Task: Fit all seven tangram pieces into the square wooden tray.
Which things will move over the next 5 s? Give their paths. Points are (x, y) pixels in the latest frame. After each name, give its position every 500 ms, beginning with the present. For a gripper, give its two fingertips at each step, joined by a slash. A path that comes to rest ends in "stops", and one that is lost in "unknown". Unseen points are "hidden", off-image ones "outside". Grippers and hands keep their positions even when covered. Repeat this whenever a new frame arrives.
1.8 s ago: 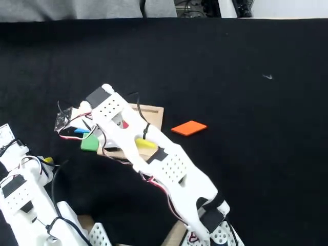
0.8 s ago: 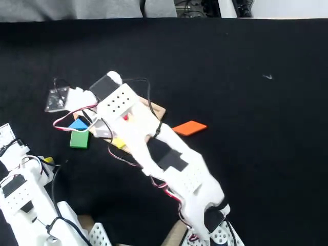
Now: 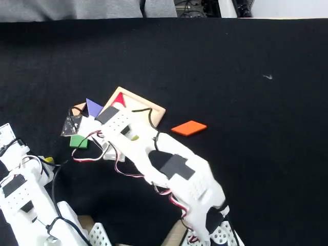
large yellow triangle: (119, 137) (112, 137) (106, 140) (102, 141) (102, 141) (102, 141) (103, 141) (106, 141) (116, 138) (122, 136) (122, 136)
green square: (79, 139) (79, 139) (79, 140) (78, 140) (78, 140) hidden hidden hidden hidden (73, 140) (73, 140)
left gripper: (41, 173)/(48, 168) (41, 173)/(48, 168) (41, 173)/(48, 168) (38, 175)/(45, 170) (30, 180)/(35, 175) (15, 199)/(19, 194) (12, 204)/(16, 198) (12, 204)/(16, 198) (13, 203)/(17, 197) (13, 202)/(17, 196) (18, 196)/(23, 191)
right gripper: (122, 151)/(125, 146) (118, 145)/(121, 140) (121, 138)/(125, 133) (116, 133)/(120, 128) (98, 133)/(102, 128) (86, 154)/(88, 149) (86, 159)/(88, 153) (90, 154)/(93, 148) (100, 141)/(102, 135) (106, 127)/(109, 121) (115, 100)/(120, 96)

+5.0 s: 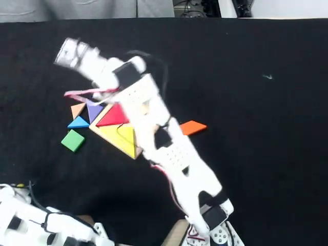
square wooden tray: (129, 122) (129, 122) (129, 122) (129, 122) (129, 122) (129, 122) (128, 122) (136, 128) (147, 137) stops
large red triangle: (116, 114) (116, 114) (116, 113) (116, 112) (117, 112) (117, 112) (116, 112) (121, 123) (130, 136) stops
large yellow triangle: (122, 136) (122, 136) (121, 134) (120, 132) (120, 131) (120, 131) (120, 131) (132, 140) (147, 150) stops
left gripper: (18, 196)/(23, 191) (60, 170)/(68, 167) (63, 169)/(71, 166) (66, 169)/(74, 166) (66, 169)/(74, 166) (66, 169)/(74, 167) (66, 169)/(74, 167) (66, 169)/(74, 167) (66, 169)/(74, 167) (69, 161)/(80, 157) (76, 141)/(94, 135)
right gripper: (115, 100)/(120, 96) (129, 121)/(134, 117) (132, 139)/(137, 134) (137, 149)/(142, 146) (153, 136)/(159, 133) (158, 128)/(164, 126) (156, 124)/(162, 123) (163, 120)/(170, 119) (171, 119)/(177, 117) (176, 121)/(183, 119) (189, 123)/(196, 122)

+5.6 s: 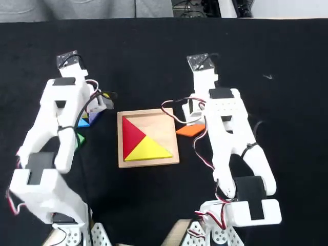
purple triangle: (93, 110) (93, 110) (93, 110) (93, 110) (90, 118) (88, 118) (80, 118) (80, 118) (84, 118) (104, 120) (134, 124)
small blue triangle: (78, 124) (78, 124) (78, 124) (78, 124) (67, 128) stops
left gripper: (85, 117)/(111, 108) (83, 116)/(108, 106) (80, 115)/(105, 105) (82, 118)/(106, 109) (84, 114)/(101, 108) (77, 106)/(102, 108) (73, 116)/(98, 127) (74, 115)/(95, 124) (79, 115)/(90, 119) (100, 117)/(108, 118) (130, 121)/(138, 120)
right gripper: (204, 126)/(211, 125) (204, 127)/(211, 126) (204, 128)/(211, 127) (204, 128)/(211, 127) (204, 128)/(211, 127) (204, 128)/(211, 127) (204, 128)/(211, 127) (204, 128)/(211, 127) (204, 129)/(211, 128) (214, 129)/(221, 128) (229, 129)/(236, 129)

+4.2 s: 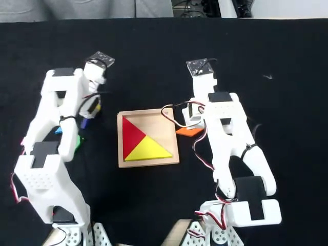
purple triangle: (86, 117) (116, 121) (146, 125) (157, 127) (161, 128) (163, 129) (162, 126) stops
left gripper: (83, 114)/(90, 117) (112, 118)/(120, 119) (142, 123)/(149, 121) (153, 126)/(160, 123) (156, 127)/(164, 124) (157, 127)/(168, 122) (140, 102)/(156, 98) (116, 85)/(134, 83) (88, 120)/(103, 118) (59, 156)/(72, 152) (57, 162)/(69, 157)
right gripper: (204, 129)/(211, 128) (220, 129)/(227, 128) (236, 129)/(242, 129) (239, 129)/(246, 129) (239, 129)/(246, 129) (239, 129)/(246, 129) (239, 128)/(245, 128) (233, 127)/(239, 127) (204, 127)/(211, 126) (176, 127)/(183, 124) (162, 128)/(167, 125)

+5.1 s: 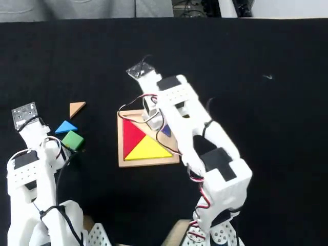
orange parallelogram: hidden hidden hidden (195, 129) (195, 129) (195, 129) (192, 126) (186, 119) (186, 119) hidden hidden
right gripper: (159, 128)/(165, 125) (163, 126)/(168, 123) (174, 126)/(180, 123) (207, 133)/(213, 130) (200, 132)/(205, 129) (195, 127)/(201, 127) (193, 122)/(200, 123) (201, 121)/(208, 122) (186, 118)/(193, 117) (186, 119)/(192, 118) (195, 122)/(201, 120)

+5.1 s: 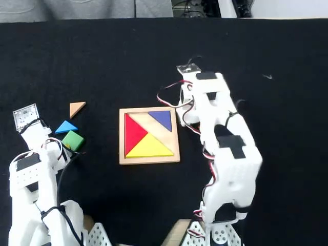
orange parallelogram: hidden (204, 124) (205, 124) (207, 124) (208, 125) (209, 125) (209, 125) (215, 125) (211, 125) stops
right gripper: (196, 123)/(202, 121) (201, 127)/(206, 123) (204, 127)/(208, 123) (211, 127)/(215, 122) (219, 126)/(223, 121) (220, 133)/(224, 128) (218, 131)/(222, 126) (215, 124)/(220, 121) (213, 121)/(219, 118) (207, 119)/(213, 116) (205, 122)/(211, 119)

